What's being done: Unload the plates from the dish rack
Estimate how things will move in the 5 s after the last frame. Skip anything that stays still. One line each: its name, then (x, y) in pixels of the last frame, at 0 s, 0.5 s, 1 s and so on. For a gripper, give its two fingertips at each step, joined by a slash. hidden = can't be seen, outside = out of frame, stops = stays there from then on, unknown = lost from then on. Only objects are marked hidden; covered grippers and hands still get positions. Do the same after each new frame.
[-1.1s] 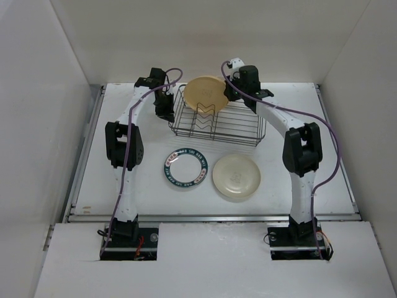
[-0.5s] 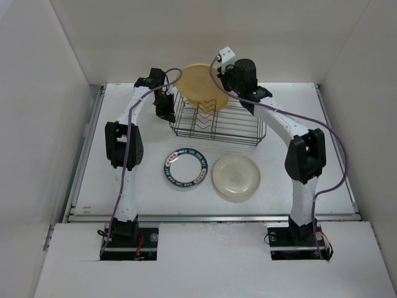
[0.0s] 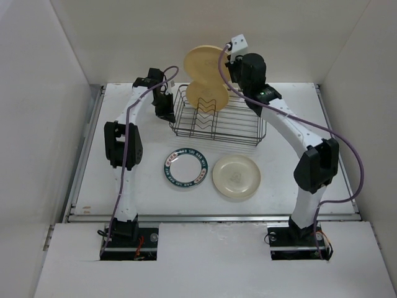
yellow plate: (207, 65) (215, 110) (231, 160) (235, 166) (237, 174) stops
yellow plate: (208, 96) (195, 91) (195, 91) (195, 91) (195, 91) (195, 91) (195, 91) (193, 85) (192, 85) (192, 86) (191, 75)
wire dish rack: (218, 116) (210, 108) stops
robot's right gripper: (234, 63)/(235, 63) (239, 110)/(239, 110) (253, 165)/(253, 165) (252, 163)/(271, 167) (238, 93)/(257, 93) (211, 89)/(225, 85) (203, 80)/(209, 78) (210, 78)/(210, 78) (210, 77)/(211, 77) (211, 77)/(212, 77) (207, 66)/(207, 66)

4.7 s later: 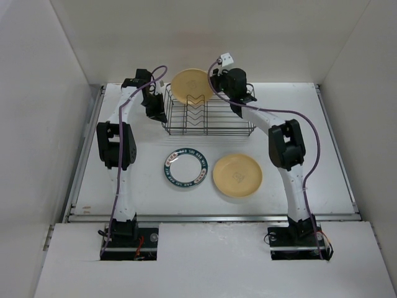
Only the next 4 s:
yellow plate: (192, 87) (190, 68) (205, 78) (224, 125) (236, 165) (237, 171) stops
robot's left gripper: (166, 122)/(168, 122) (166, 122)/(168, 122) (166, 122)/(167, 122) (164, 124)/(169, 123) (160, 125)/(168, 123) (154, 120)/(164, 119) (127, 118)/(143, 115) (72, 120)/(97, 107) (73, 122)/(98, 109)
robot's right gripper: (209, 77)/(210, 77) (206, 52)/(206, 52) (229, 66)/(229, 66) (249, 115)/(249, 115) (258, 161)/(261, 161) (251, 167)/(267, 170) (287, 123)/(308, 136) (345, 123)/(362, 147) (328, 118)/(347, 139)

